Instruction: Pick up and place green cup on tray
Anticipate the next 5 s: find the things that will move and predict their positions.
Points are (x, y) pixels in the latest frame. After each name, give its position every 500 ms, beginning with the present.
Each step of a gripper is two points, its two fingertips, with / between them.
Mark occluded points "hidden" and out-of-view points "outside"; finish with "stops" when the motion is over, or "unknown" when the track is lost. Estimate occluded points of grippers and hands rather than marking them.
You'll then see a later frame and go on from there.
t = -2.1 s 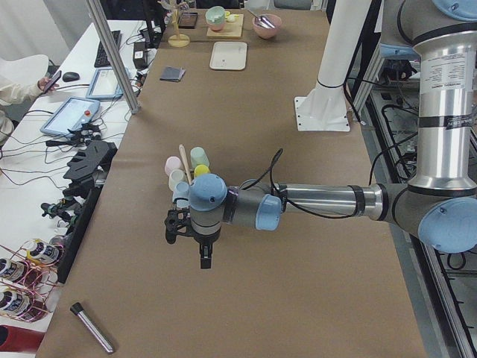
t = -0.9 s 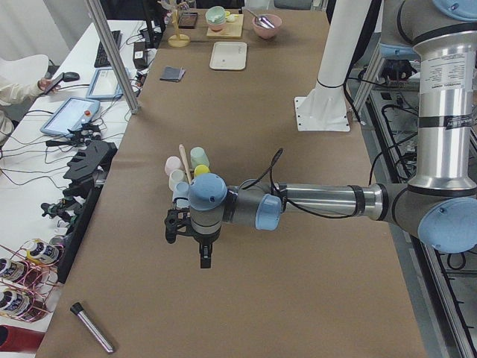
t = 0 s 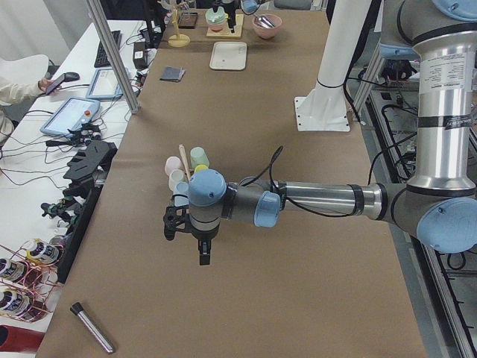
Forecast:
cream rectangular tray: (229, 56) (229, 56) (229, 56) (229, 56) (229, 56) (229, 56) (228, 55) (226, 56) (224, 56) (222, 57) (226, 72)
robot's left gripper: (204, 259)/(204, 232) (199, 222)/(204, 197) (202, 164)/(212, 144) (211, 119)/(227, 109) (214, 115)/(234, 120) (215, 122)/(231, 134) (209, 135)/(221, 149) (206, 145)/(216, 159) (202, 146)/(212, 159) (201, 149)/(210, 163) (200, 153)/(210, 166)
robot's right gripper: (234, 34)/(235, 27) (232, 40)/(233, 33) (234, 41)/(235, 36) (235, 44)/(236, 39) (236, 44)/(236, 42) (236, 44)/(236, 43) (235, 43)/(235, 43) (233, 40)/(233, 40) (231, 35)/(231, 35) (230, 41)/(230, 40) (230, 59)/(230, 58)

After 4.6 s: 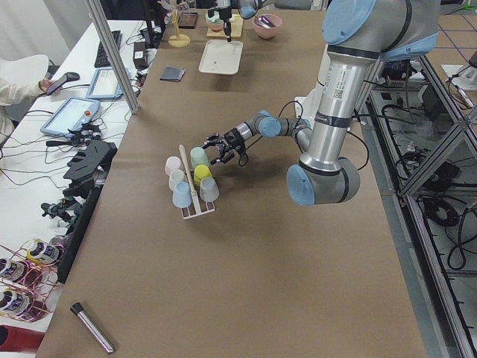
green cup: (199, 158) (199, 158) (199, 158) (199, 158) (199, 158) (199, 158) (198, 157) (195, 151) (194, 137) (194, 122) (198, 111)
cream rectangular tray: (221, 57) (227, 75) (232, 93) (233, 104) (233, 112) (233, 117) stops
robot's left gripper: (201, 150)/(210, 163) (200, 154)/(210, 167) (197, 155)/(206, 168) (193, 156)/(203, 169) (193, 157)/(202, 170) (192, 157)/(202, 170) (192, 158)/(200, 168) (189, 151)/(196, 160) (186, 133)/(192, 144) (183, 110)/(189, 125) (190, 104)/(196, 118)
robot's right gripper: (230, 43)/(230, 43) (230, 61)/(230, 60) (236, 74)/(236, 74) (241, 87)/(241, 86) (240, 92)/(240, 92) (239, 94)/(239, 92) (231, 83)/(232, 78) (225, 59)/(222, 54) (226, 36)/(225, 29) (234, 23)/(237, 17) (238, 18)/(241, 13)

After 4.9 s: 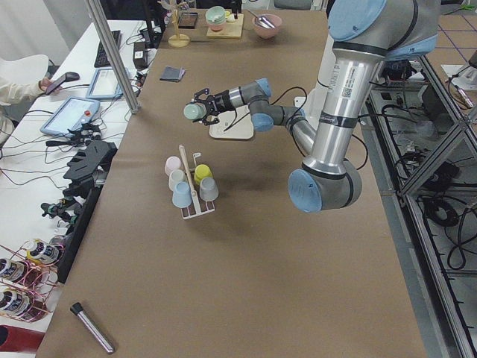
green cup: (195, 112) (208, 108) (222, 104) (230, 103) stops
robot's left gripper: (187, 106)/(192, 121) (201, 100)/(210, 107) (217, 102)/(228, 103) (227, 98)/(238, 97) (227, 101)/(238, 97) (226, 105)/(236, 101) (227, 107)/(238, 102) (228, 107)/(239, 102) stops

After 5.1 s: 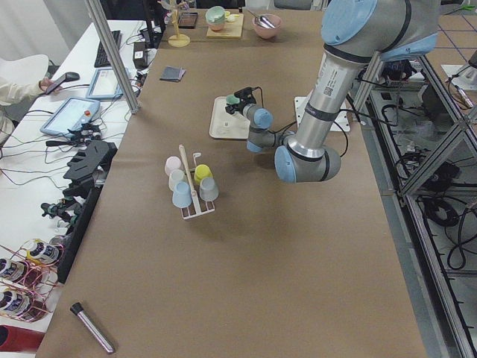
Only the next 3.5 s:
robot's left gripper: (228, 104)/(242, 98) (219, 89)/(234, 83) (190, 84)/(204, 78) (148, 100)/(164, 93) (128, 158)/(140, 140) (158, 232)/(157, 206) (196, 277)/(195, 248) (203, 280)/(202, 251)

